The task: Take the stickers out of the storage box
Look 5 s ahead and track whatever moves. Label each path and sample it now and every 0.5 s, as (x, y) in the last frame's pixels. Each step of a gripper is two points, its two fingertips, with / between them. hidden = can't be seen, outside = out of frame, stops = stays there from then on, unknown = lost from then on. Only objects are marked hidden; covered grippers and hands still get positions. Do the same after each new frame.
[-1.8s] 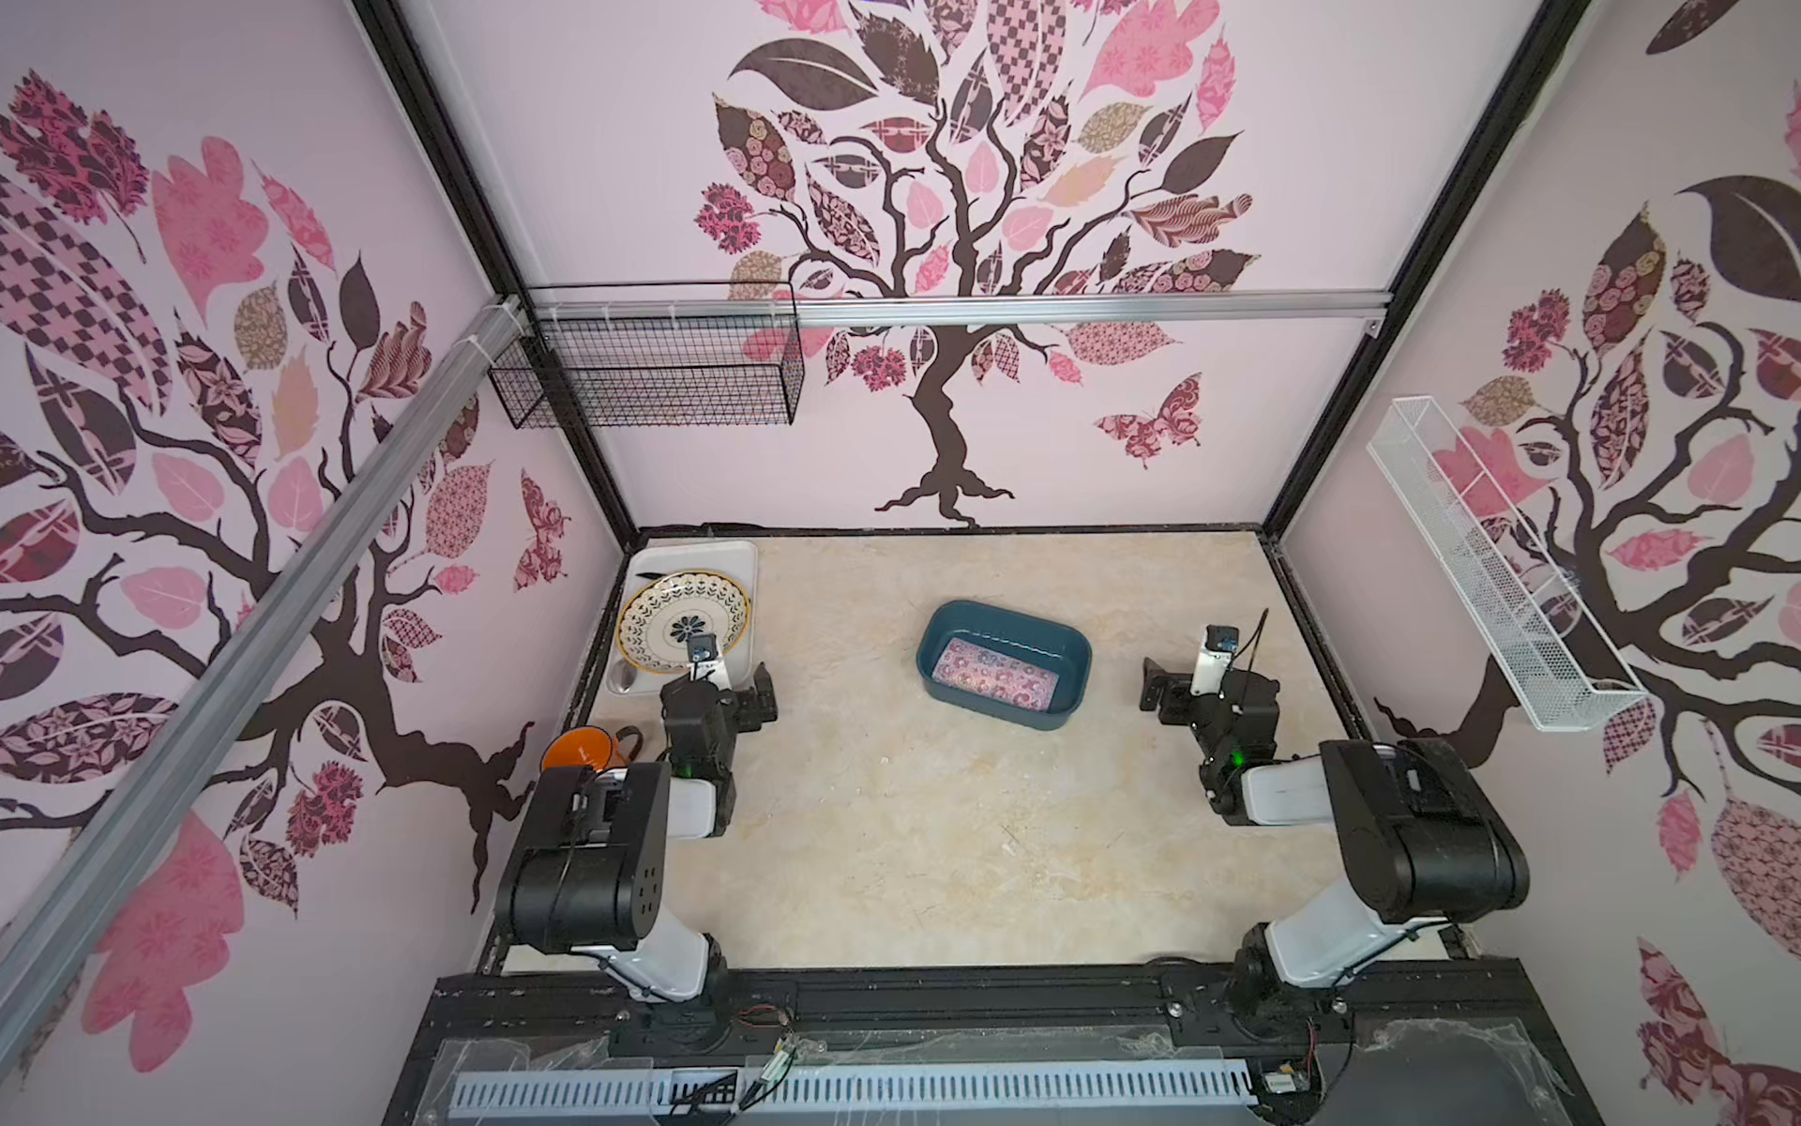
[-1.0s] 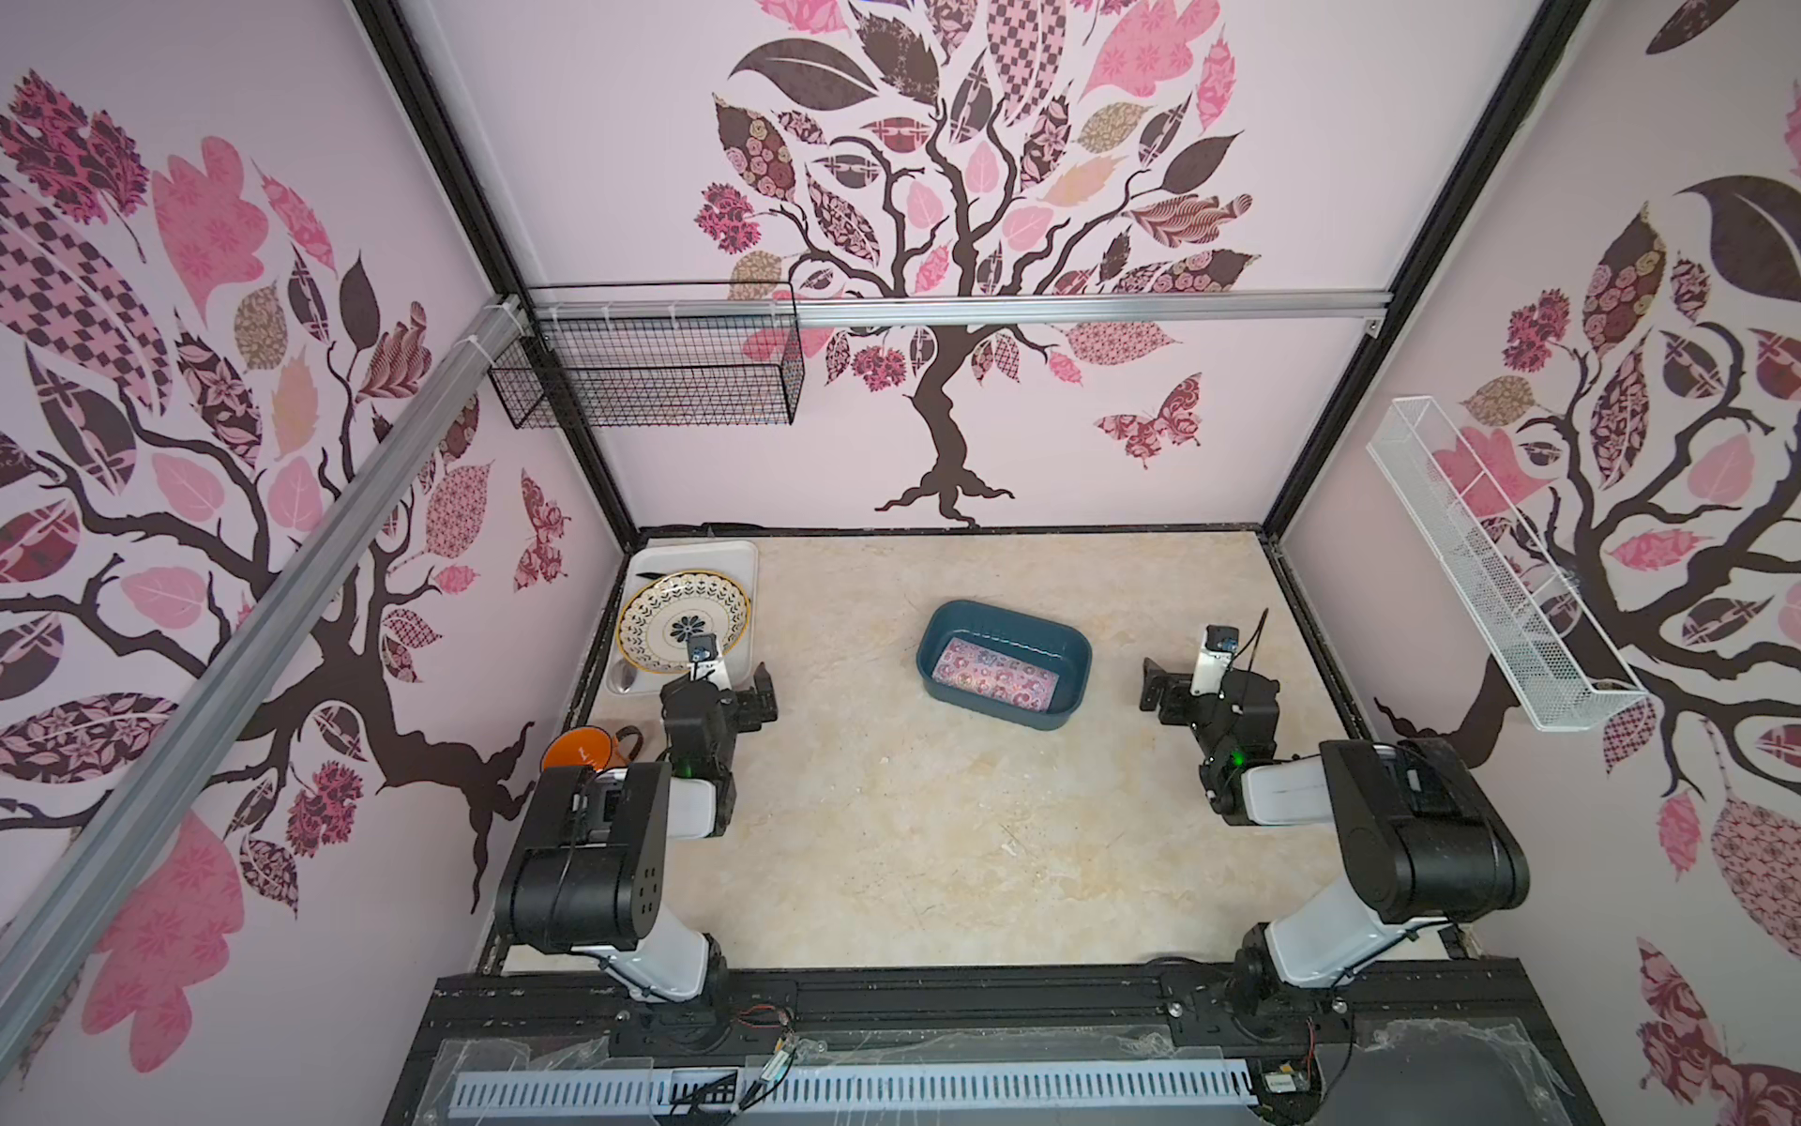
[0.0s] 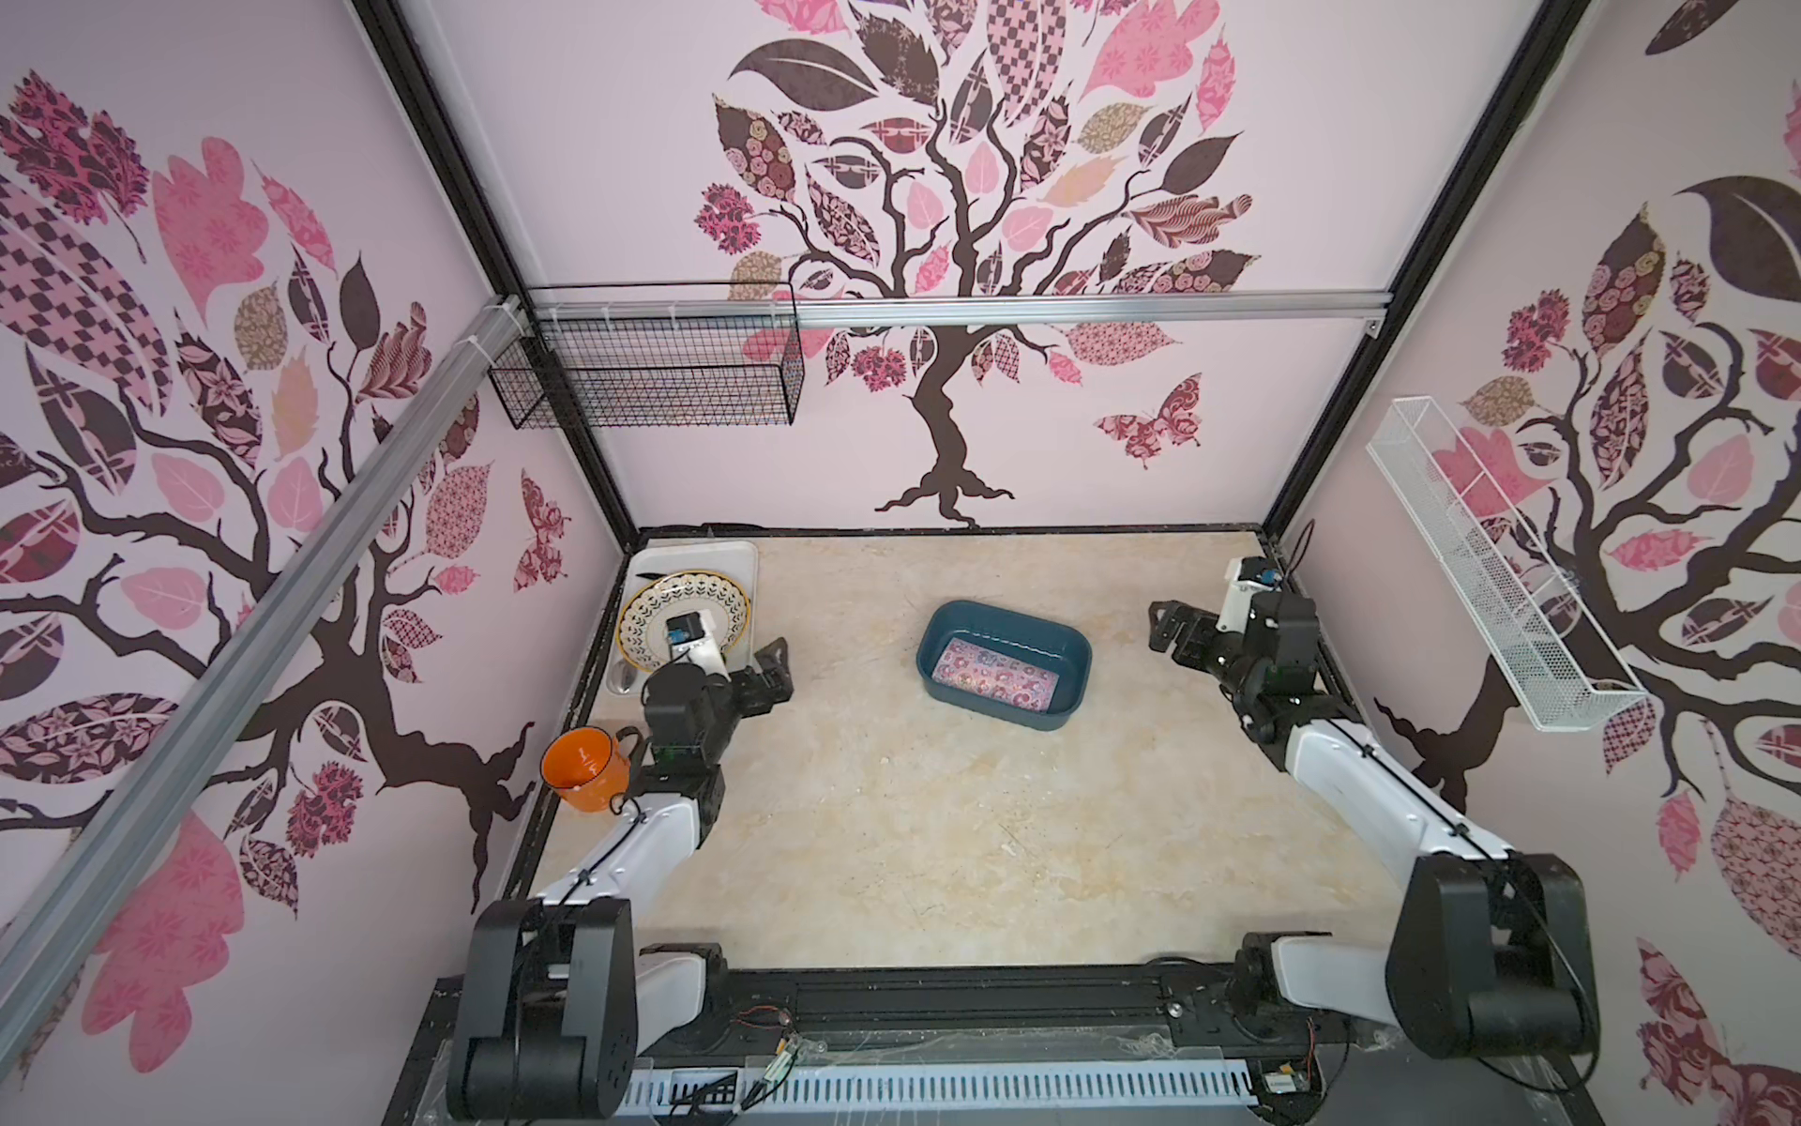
teal storage box: (1002, 662) (1002, 662) (1006, 655) (1035, 646) (1075, 635) (1092, 631) stops
pink sticker sheet: (993, 673) (993, 673) (998, 669) (1025, 658) (1065, 644) (1081, 639) stops
robot's left gripper: (729, 655)/(787, 642) (903, 692)/(954, 693) (932, 670)/(981, 662) (967, 654)/(1009, 639) (1027, 616)/(1067, 600) (980, 661)/(1023, 641) (923, 683)/(971, 670) (918, 686)/(967, 673) (921, 671)/(971, 658) (926, 641)/(978, 634) (927, 658)/(978, 653)
robot's right gripper: (1152, 607)/(1211, 626) (1059, 597)/(1101, 622) (1026, 669)/(1068, 695) (1046, 669)/(1103, 680) (1071, 671)/(1133, 680) (1091, 600)/(1150, 614) (1058, 613)/(1117, 618) (1059, 639)/(1116, 642) (1072, 639)/(1108, 641) (1086, 641)/(1106, 643) (1094, 631)/(1100, 632)

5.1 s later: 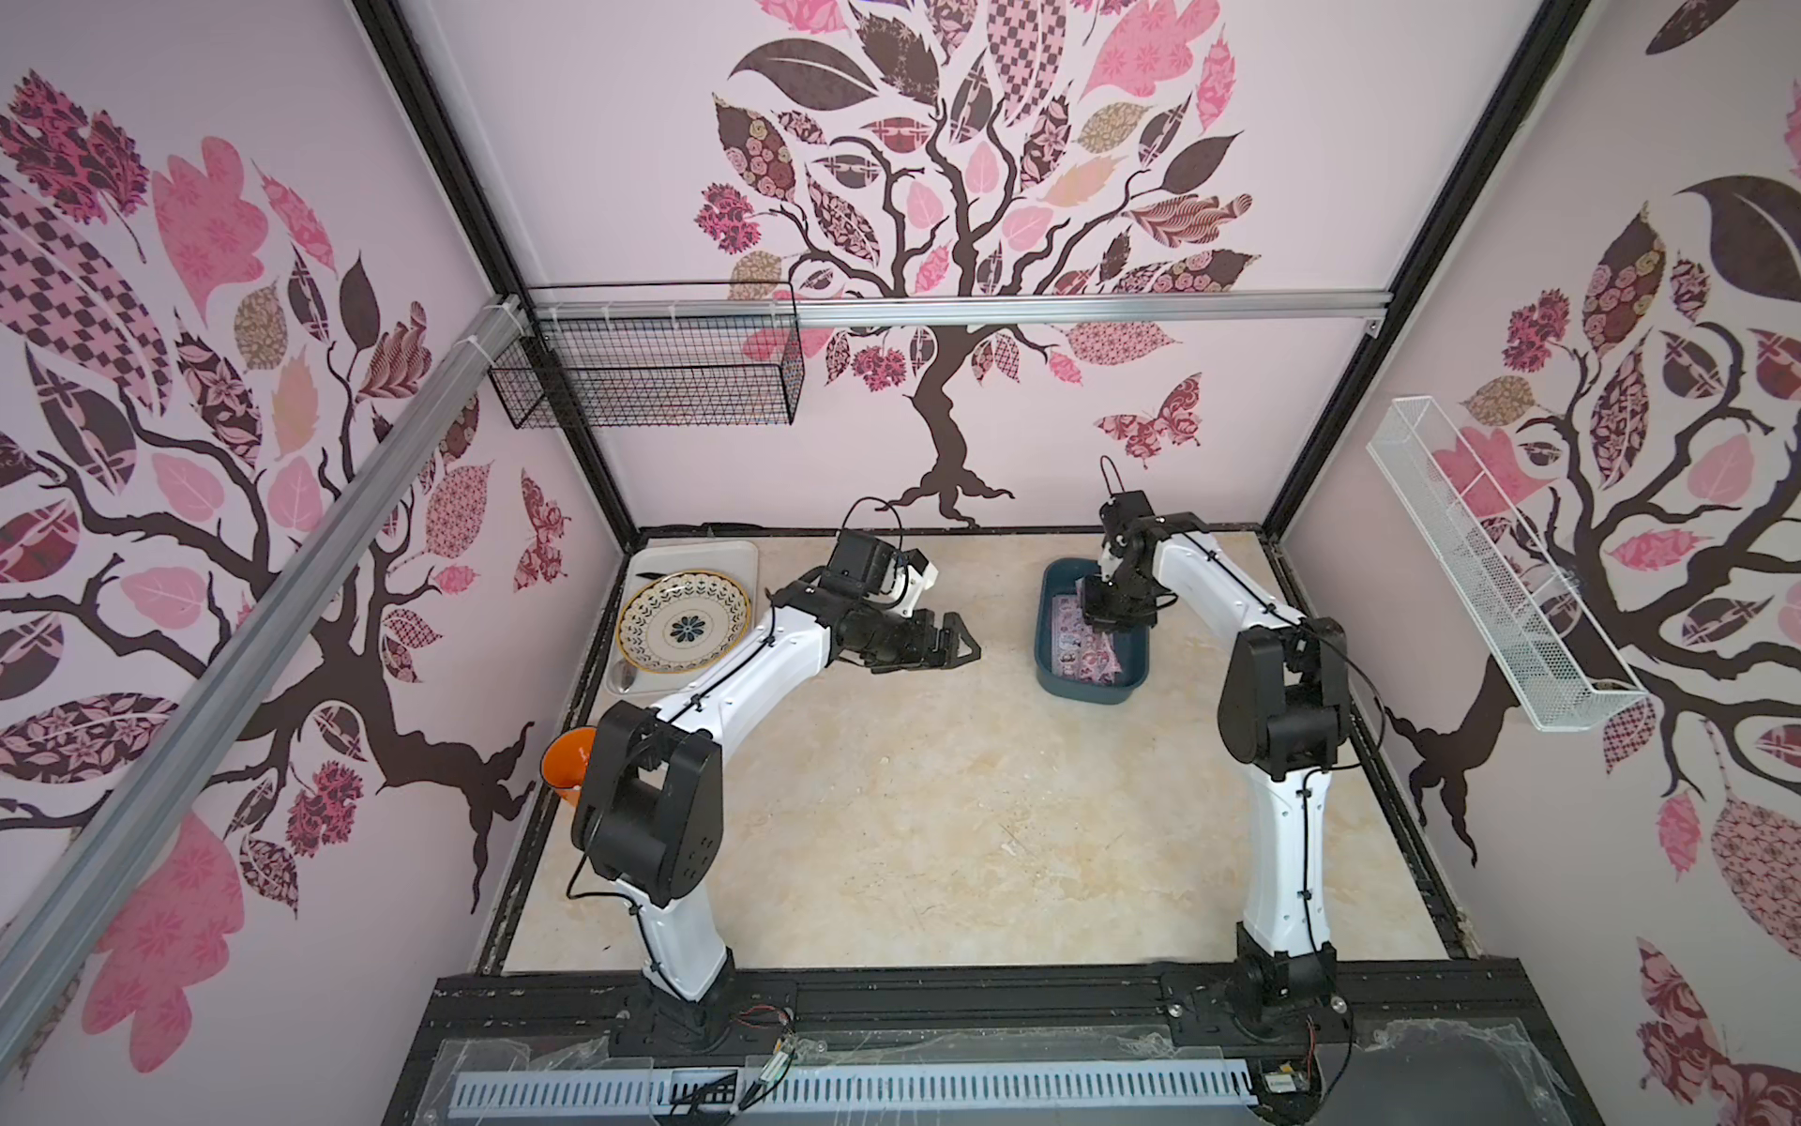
pink sticker sheet: (1083, 633) (1086, 611) (1050, 639) (1024, 636) (1016, 629) (1008, 622) (1002, 614) stops
robot's left gripper: (927, 659)/(977, 654) (950, 666)/(986, 658) (983, 662)/(1003, 653) (1000, 676)/(1015, 668) (1006, 669)/(1011, 666) (993, 655)/(993, 655) (994, 647)/(994, 647) (991, 651)/(992, 651) (980, 654)/(980, 654) stops
robot's right gripper: (1095, 629)/(1101, 629) (1088, 610)/(1095, 612) (1047, 642)/(1052, 647) (1024, 640)/(1029, 646) (1018, 635)/(1023, 642) (1011, 629)/(1035, 656) (1001, 603)/(1019, 647) (996, 587)/(1010, 630) stops

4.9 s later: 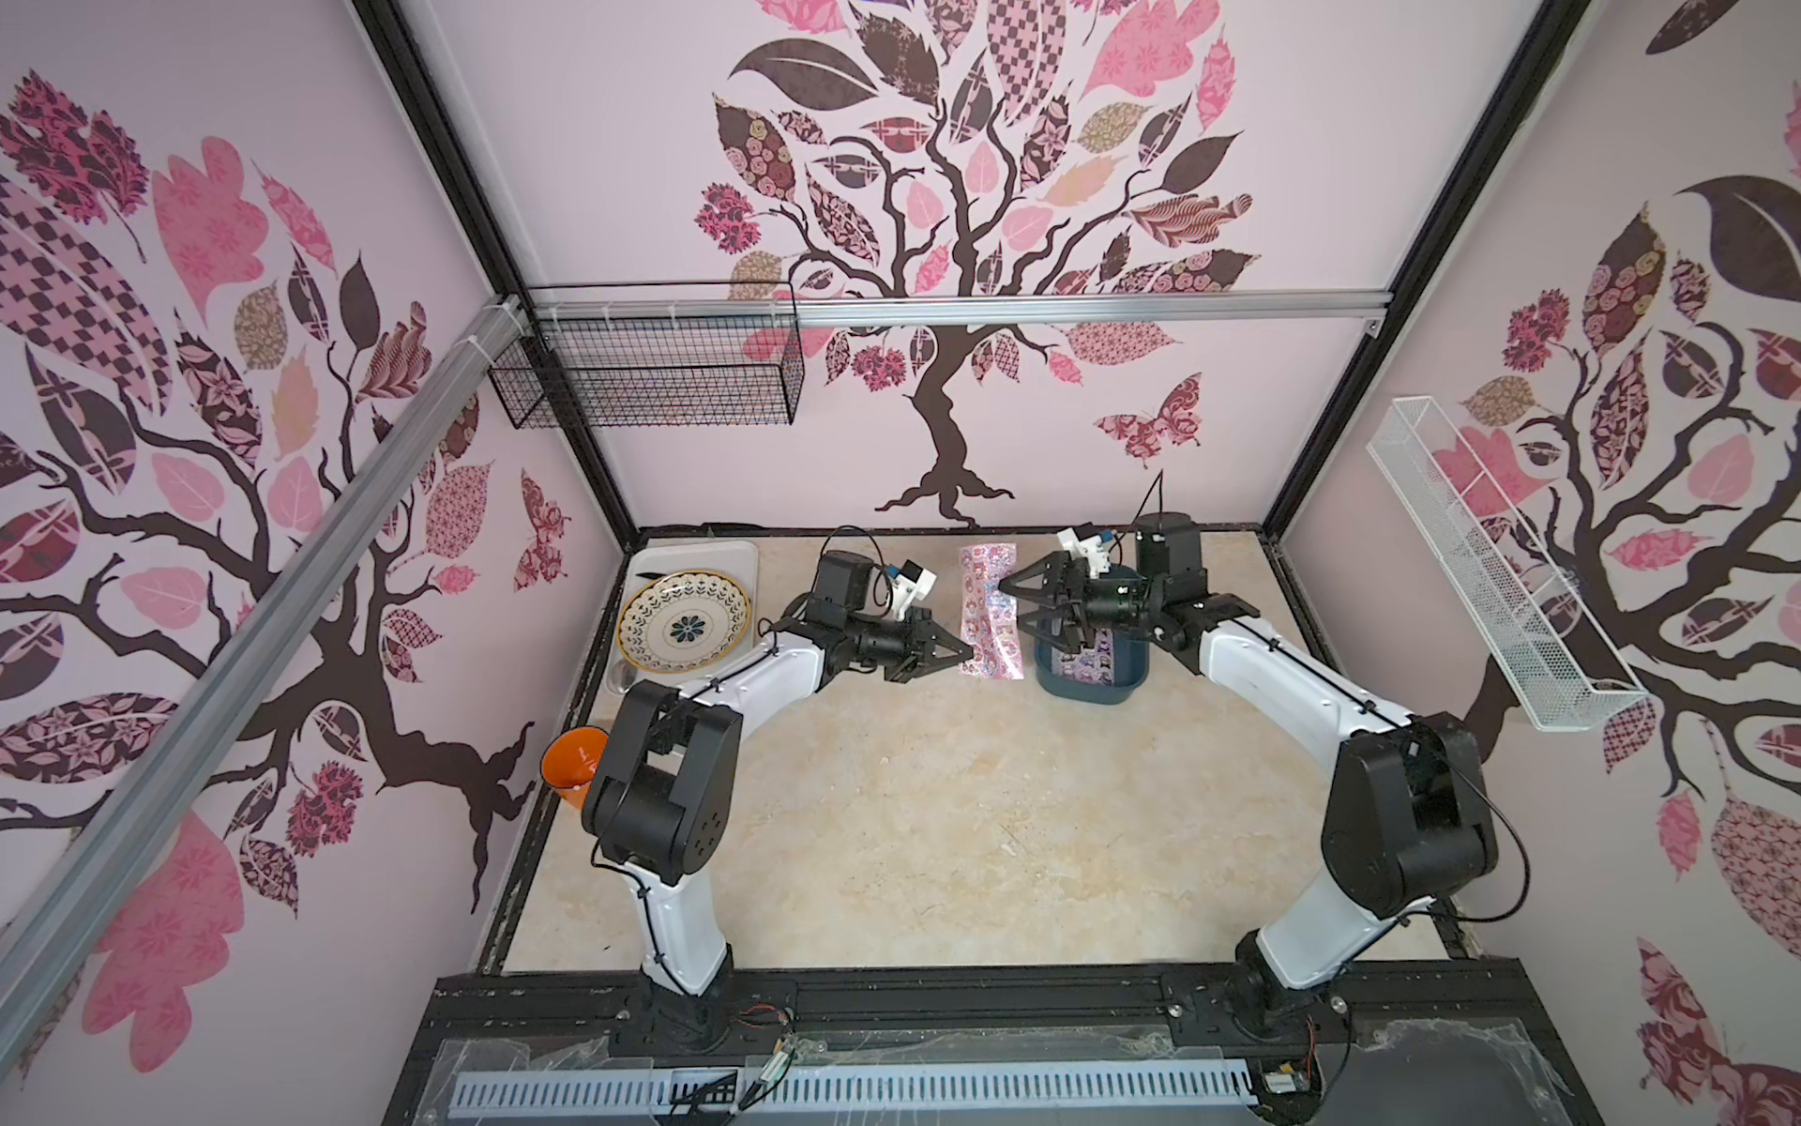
pink sticker sheet: (991, 611) (988, 611) (988, 612) (988, 614) (977, 620) (926, 650) (874, 680) (829, 703) (810, 700) stops
robot's left gripper: (971, 655)/(972, 655) (968, 655)/(969, 655) (968, 656)/(968, 655) (967, 657)/(968, 657) (959, 656)/(964, 653) (857, 646)/(871, 634) (800, 653)/(816, 641) (802, 662)/(818, 650) (804, 660)/(819, 648) (809, 661)/(824, 649) (849, 656)/(867, 647)
robot's right gripper: (998, 587)/(1013, 622) (998, 591)/(1010, 624) (1002, 608)/(1011, 626) (1002, 625)/(1007, 631) (1009, 636)/(1009, 637) (970, 647)/(970, 648) (811, 697)/(812, 697) (853, 713)/(854, 714) (825, 706)/(825, 707) (823, 704)/(839, 710) (889, 694)/(909, 699)

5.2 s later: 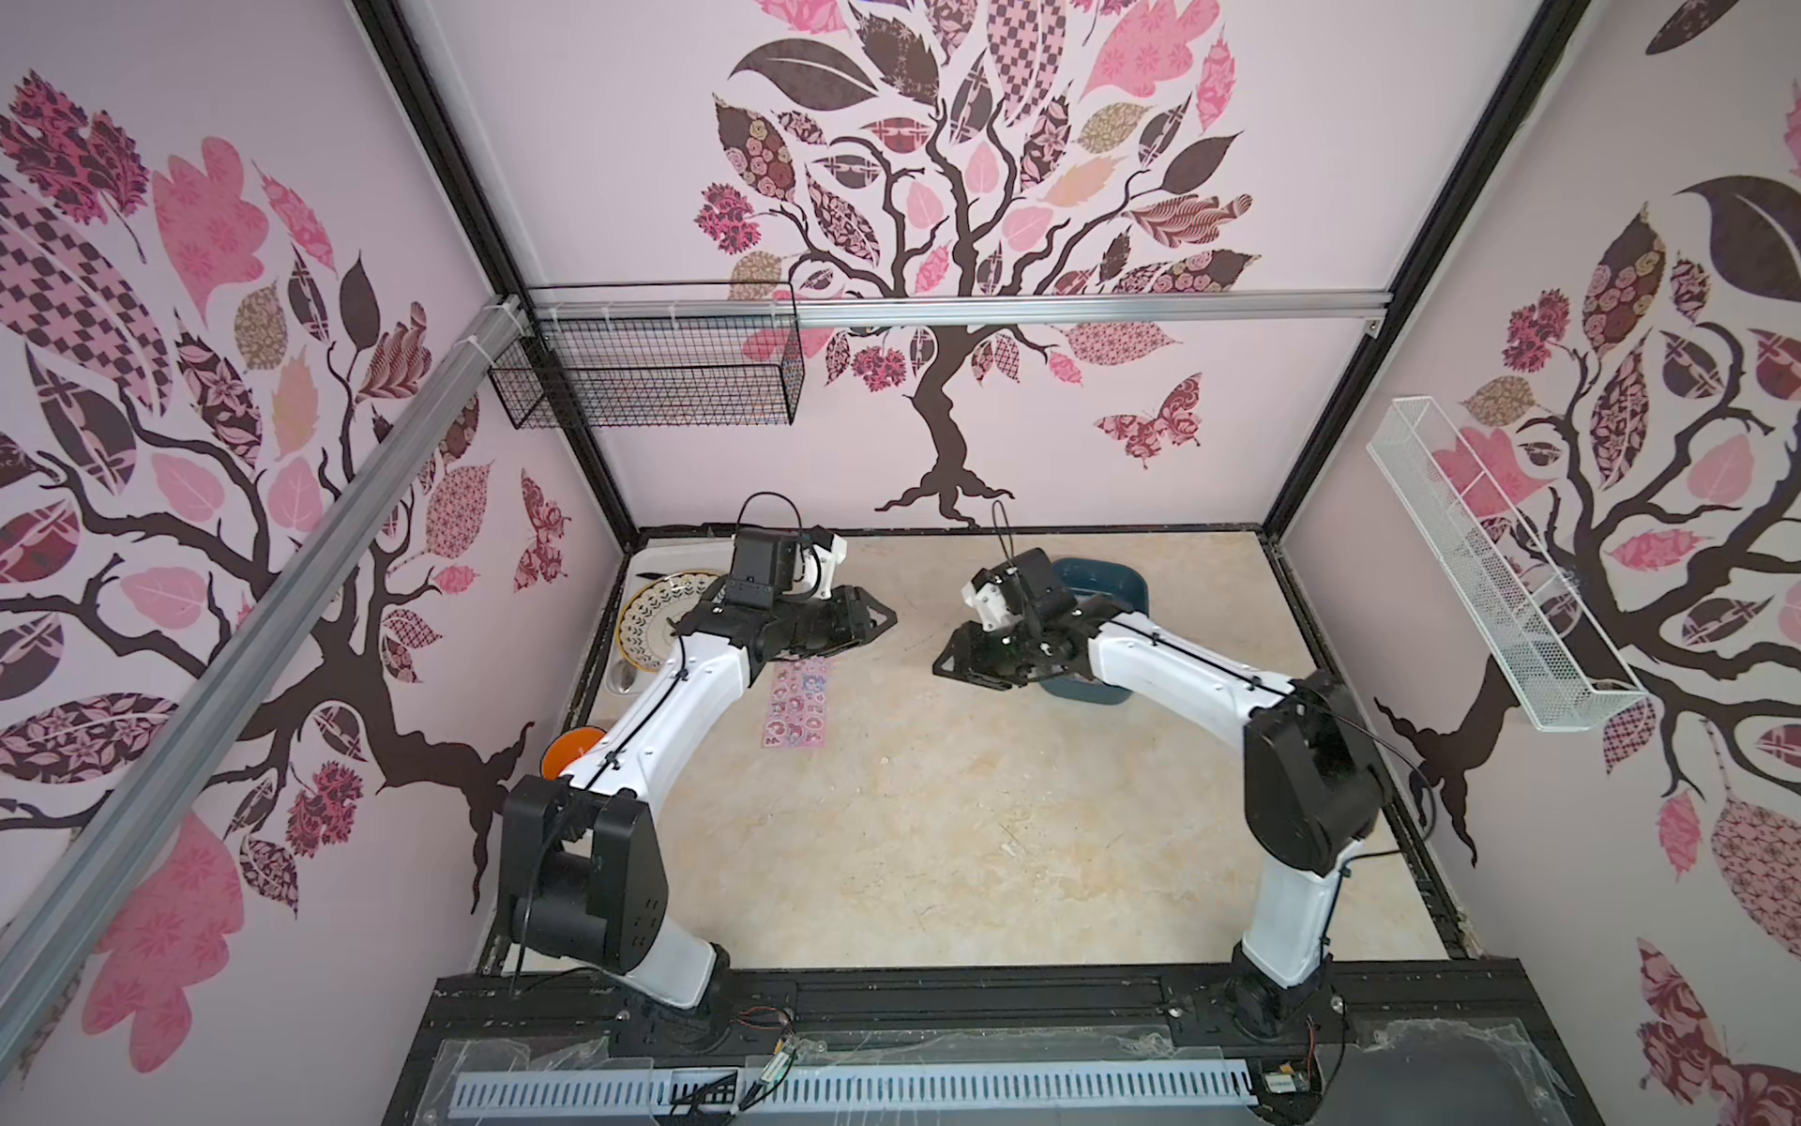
robot's left gripper: (878, 626)/(897, 619) (946, 613)/(965, 608) (937, 632)/(959, 629) (915, 618)/(935, 612) (916, 619)/(935, 612) (916, 618)/(935, 612) (916, 619)/(935, 612) (920, 619)/(939, 613) (927, 622)/(946, 616) (932, 620)/(951, 614) (948, 621)/(963, 613)
robot's right gripper: (936, 669)/(957, 674) (1042, 648)/(1078, 658) (1054, 605)/(1102, 613) (1066, 621)/(1117, 626) (1065, 636)/(1121, 638) (1066, 640)/(1118, 642) (1076, 640)/(1107, 641) (1081, 625)/(1108, 626) (1083, 627)/(1105, 629) (1086, 616)/(1107, 618) (1091, 610)/(1110, 614)

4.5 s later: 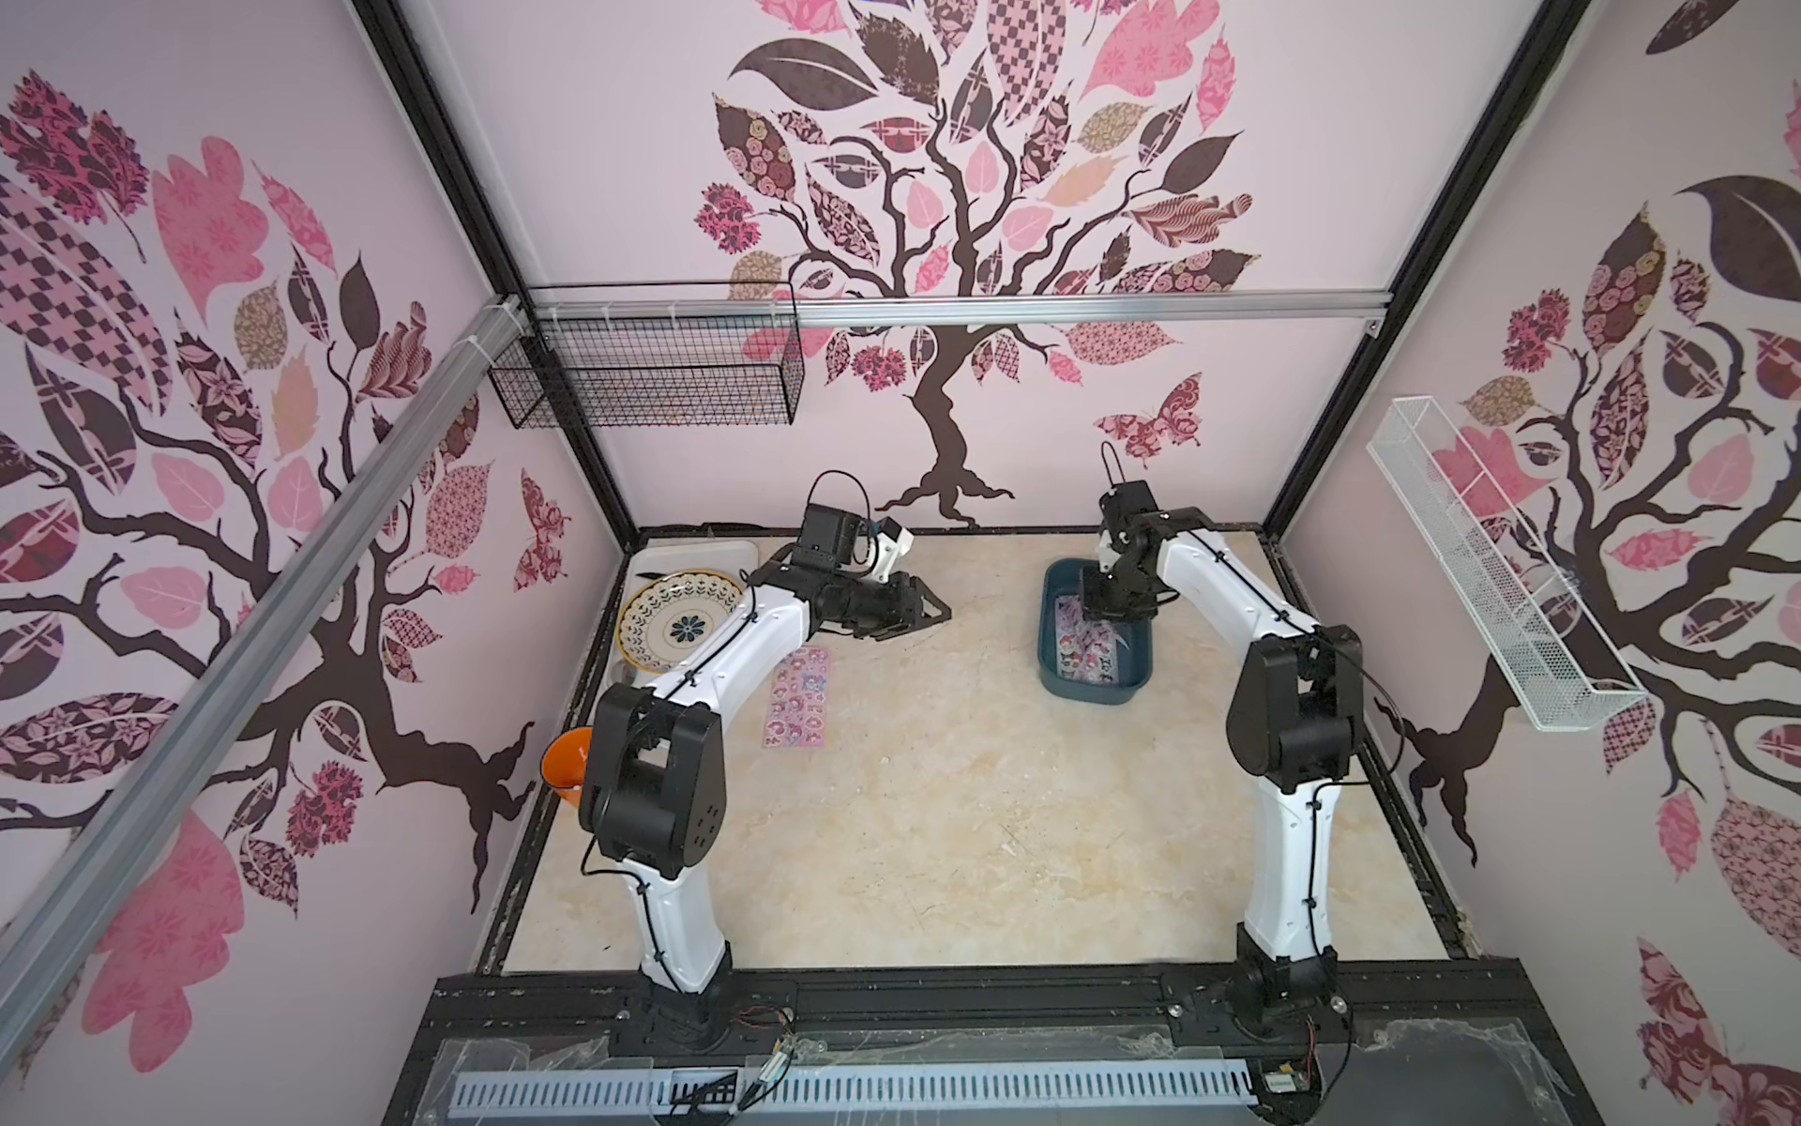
purple sticker sheet: (1092, 633) (1090, 626) (1088, 619) (1084, 613) (1077, 611) (1070, 608) (1050, 597) (1013, 600) (994, 603) stops
robot's left gripper: (931, 621)/(950, 614) (947, 622)/(962, 613) (985, 621)/(996, 607) (1030, 605)/(1038, 585) (1032, 595)/(1038, 575) (1033, 590)/(1038, 574) (1036, 577)/(1037, 577) (997, 586)/(997, 585) stops
robot's right gripper: (1086, 616)/(1107, 618) (1091, 611)/(1110, 615) (1092, 603)/(1106, 608) (1082, 590)/(1094, 597) (1068, 581)/(1076, 590) (1059, 582)/(1066, 591) (1055, 582)/(1065, 592) (1061, 592)/(1078, 608) (1018, 589)/(1034, 616) (1001, 577)/(1010, 605) (1005, 585)/(1012, 605)

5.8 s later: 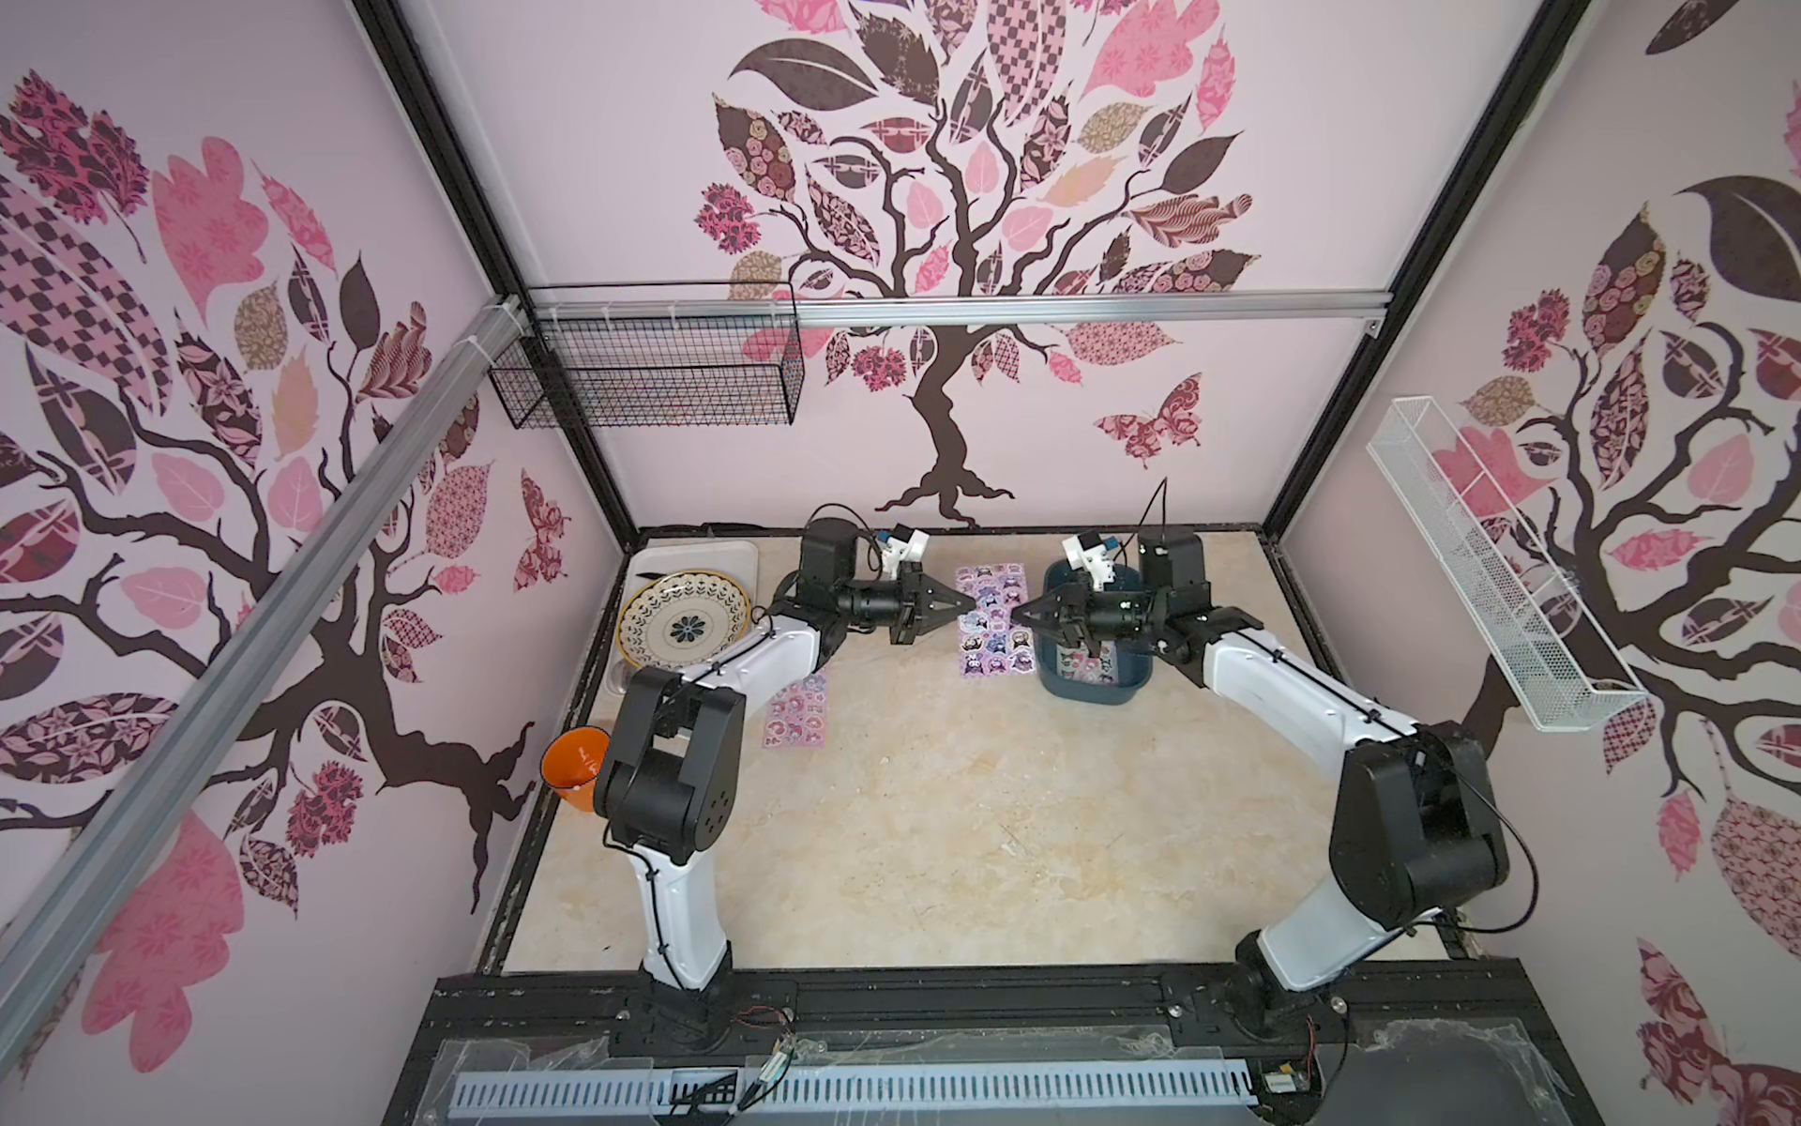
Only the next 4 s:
purple sticker sheet: (993, 619) (993, 633) (920, 664) (892, 689) (888, 692) (877, 690) stops
robot's left gripper: (973, 605)/(973, 605) (959, 625)/(963, 619) (818, 625)/(825, 613) (817, 636)/(826, 625) (821, 640)/(828, 629) (839, 645)/(847, 634) stops
robot's right gripper: (1013, 615)/(1013, 616) (1005, 632)/(1005, 632) (924, 654)/(925, 655) (898, 683)/(899, 683) (904, 699)/(905, 699) (886, 694)/(886, 695) (881, 689)/(882, 690) (877, 694)/(883, 698) (868, 682)/(892, 694)

